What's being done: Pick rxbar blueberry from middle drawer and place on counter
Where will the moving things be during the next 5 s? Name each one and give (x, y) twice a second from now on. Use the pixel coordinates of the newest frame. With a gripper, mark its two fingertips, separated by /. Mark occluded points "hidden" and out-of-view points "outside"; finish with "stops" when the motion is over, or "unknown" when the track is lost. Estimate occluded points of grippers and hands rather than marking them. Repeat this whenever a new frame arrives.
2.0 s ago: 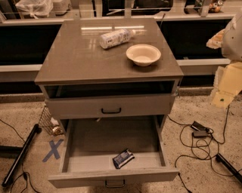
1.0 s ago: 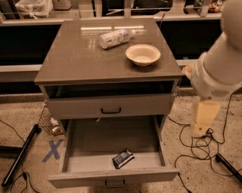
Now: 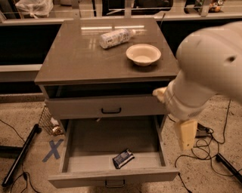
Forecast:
robot gripper with yellow fingers: (153, 93)/(186, 149) (149, 109)/(188, 160) (141, 116)/(183, 162) (115, 118)/(150, 154) (107, 121)/(140, 152) (108, 126)/(138, 155) (107, 136)/(134, 162) (108, 142)/(133, 165) (112, 147)/(131, 164) (113, 149)/(131, 165) (115, 152)/(129, 164)

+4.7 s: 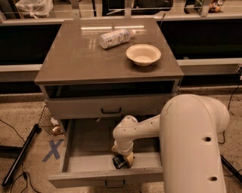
blue rxbar blueberry snack bar: (123, 159) (123, 159) (123, 157) (124, 152) (129, 140) (132, 128) (132, 108) (128, 86) (117, 69) (103, 63) (96, 62)
robot gripper with yellow fingers: (112, 150)/(130, 166) (117, 153)/(128, 163) (118, 152)/(127, 160) (119, 147)/(128, 156) (124, 135)/(133, 146) (126, 121)/(138, 133) (126, 102)/(139, 113) (121, 81)/(136, 91) (110, 64)/(125, 74) (96, 57)/(109, 68) (90, 56)/(102, 67)

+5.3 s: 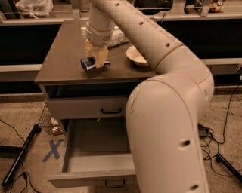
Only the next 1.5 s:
robot gripper with yellow fingers: (90, 57)/(99, 67) (90, 57)/(97, 67) (88, 52)/(100, 69) (86, 48)/(102, 71)

